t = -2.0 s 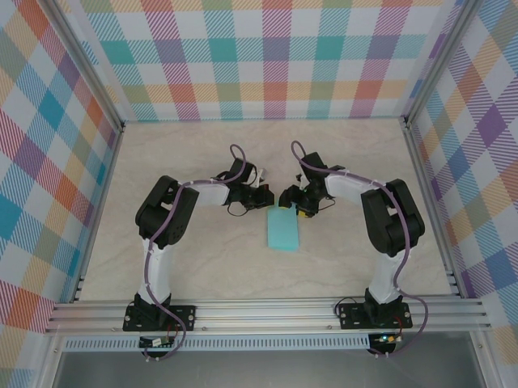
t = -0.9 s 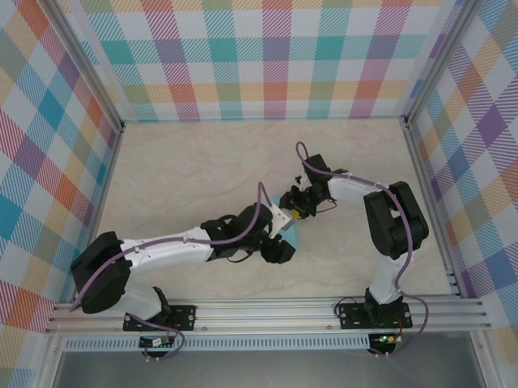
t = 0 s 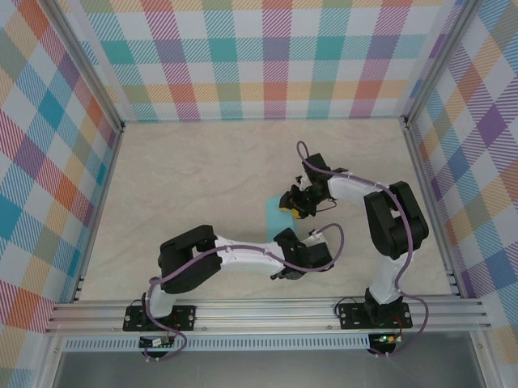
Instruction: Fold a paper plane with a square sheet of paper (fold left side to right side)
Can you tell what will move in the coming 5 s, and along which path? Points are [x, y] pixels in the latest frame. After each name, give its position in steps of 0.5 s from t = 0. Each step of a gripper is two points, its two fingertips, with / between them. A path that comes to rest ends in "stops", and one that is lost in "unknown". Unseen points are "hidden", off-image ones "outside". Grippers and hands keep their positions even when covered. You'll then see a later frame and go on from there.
robot's left gripper: [288, 236]/[302, 257] [286, 238]/[293, 248] [290, 243]/[290, 243] [290, 245]/[290, 245] [288, 241]/[288, 241] [283, 240]/[283, 240] [275, 234]/[275, 234] [268, 232]/[268, 232] [265, 228]/[265, 228] stops
robot's right gripper: [280, 209]/[287, 214] [280, 210]/[287, 214] [281, 210]/[288, 214] [281, 203]/[292, 210] [306, 182]/[329, 194] [311, 223]/[318, 227] [291, 238]/[293, 239] [286, 245]/[287, 246] stops

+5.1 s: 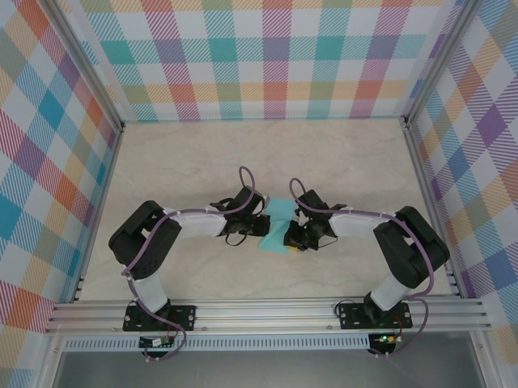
robot's left gripper: [267, 228]/[267, 228] [267, 227]/[267, 227] [267, 228]/[267, 228] [267, 228]/[267, 228] [267, 228]/[267, 228] [267, 228]/[267, 228] [267, 228]/[267, 228] [263, 227]/[268, 228] [267, 230]/[271, 231] [268, 242]/[270, 242] [265, 246]/[267, 247]
robot's right gripper: [286, 245]/[288, 246] [286, 245]/[288, 246] [286, 245]/[288, 246] [287, 236]/[289, 237] [276, 224]/[277, 224] [275, 226]/[276, 227] [279, 229]/[280, 229] stops

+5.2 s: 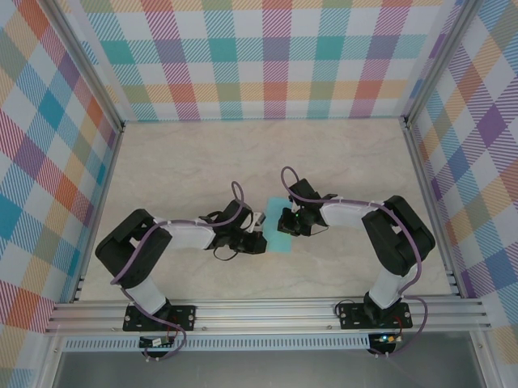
robot's left gripper: [265, 248]/[265, 248] [270, 239]/[271, 239] [266, 244]/[267, 244] [265, 245]/[265, 245] [266, 245]/[266, 245] [266, 245]/[266, 245] [266, 245]/[266, 245] [266, 245]/[266, 245] [266, 245]/[266, 245] [266, 245]/[266, 245] [275, 235]/[275, 235]
robot's right gripper: [281, 230]/[282, 230] [281, 230]/[283, 230] [281, 230]/[283, 230] [281, 230]/[283, 231] [271, 234]/[272, 234] [268, 236]/[269, 237] [273, 236]/[274, 236] [283, 229]/[284, 229] [294, 217]/[295, 217] [282, 228]/[284, 229] [283, 228]/[285, 228]

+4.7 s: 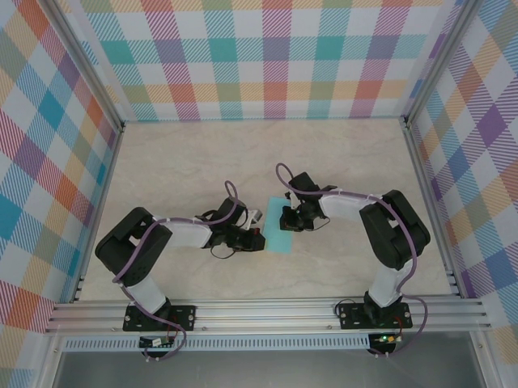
light blue paper sheet: [279, 225] [279, 225] [279, 225] [281, 225] [283, 225] [287, 224] [289, 224] [289, 224] [288, 223] [288, 222] [288, 213]
robot's left gripper: [265, 246]/[265, 246] [278, 236]/[278, 236] [275, 241]/[275, 241] [264, 248]/[264, 248] [263, 249]/[263, 249] [256, 250]/[261, 250] [267, 229]/[276, 228] [274, 226]/[275, 226] [270, 228]/[275, 227] [253, 213]/[263, 212] [246, 214]/[259, 212]
robot's right gripper: [283, 228]/[285, 228] [283, 228]/[285, 228] [283, 228]/[285, 229] [283, 230]/[284, 230] [288, 229]/[290, 229] [292, 227]/[295, 227] [295, 219]/[314, 221] [287, 227]/[303, 232] [280, 225]/[291, 231] [279, 221]/[286, 225] [282, 217]/[284, 218]

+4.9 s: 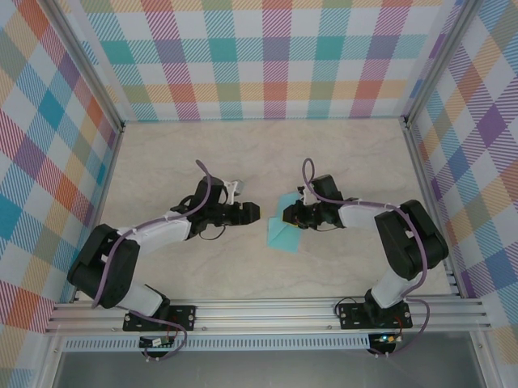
light blue paper sheet: [288, 221] [287, 182] [280, 163] [271, 175] [264, 191] [257, 207] [255, 216] [255, 221] [258, 222] [258, 225] [258, 227]
robot's left gripper: [249, 215]/[261, 213] [241, 196]/[256, 197] [257, 175]/[260, 183] [265, 183]/[266, 186] [267, 191]/[267, 191] [248, 212]/[248, 212] [254, 223]/[254, 223] [262, 225]/[277, 227] [231, 208]/[253, 202] [251, 209]/[259, 205] [254, 208]/[254, 208]
robot's right gripper: [281, 219]/[284, 221] [288, 182]/[289, 182] [279, 174]/[279, 173] [274, 178]/[274, 177] [293, 177]/[303, 173] [353, 192]/[388, 193] [358, 196]/[395, 197] [357, 200]/[394, 201] [317, 205]/[348, 202] [295, 218]/[322, 211] [282, 230]/[307, 220]

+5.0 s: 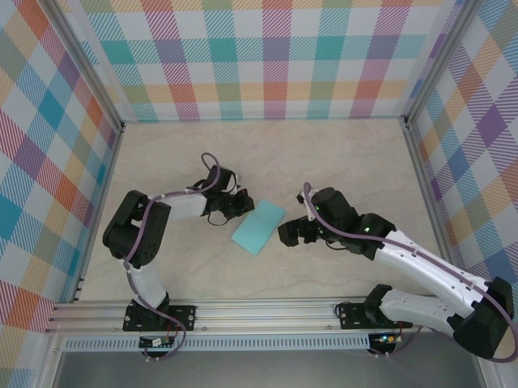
light blue paper sheet: [258, 227] [248, 238] [246, 238] [247, 238] [248, 239] [250, 239] [252, 240] [254, 239] stops
robot's left gripper: [254, 208]/[254, 208] [240, 221]/[240, 221] [235, 222]/[241, 218] [225, 237]/[241, 229] [236, 248]/[251, 241] [240, 249]/[257, 242] [235, 230]/[249, 222] [245, 228]/[248, 226] [244, 232]/[245, 232] stops
robot's right gripper: [281, 230]/[307, 220] [260, 248]/[281, 234] [252, 226]/[268, 227] [251, 224]/[268, 226] [262, 216]/[278, 220] [269, 216]/[284, 220] [263, 241]/[279, 235] [259, 253]/[276, 242] [241, 277]/[256, 253] [241, 273]/[250, 251] [246, 260]/[247, 257]

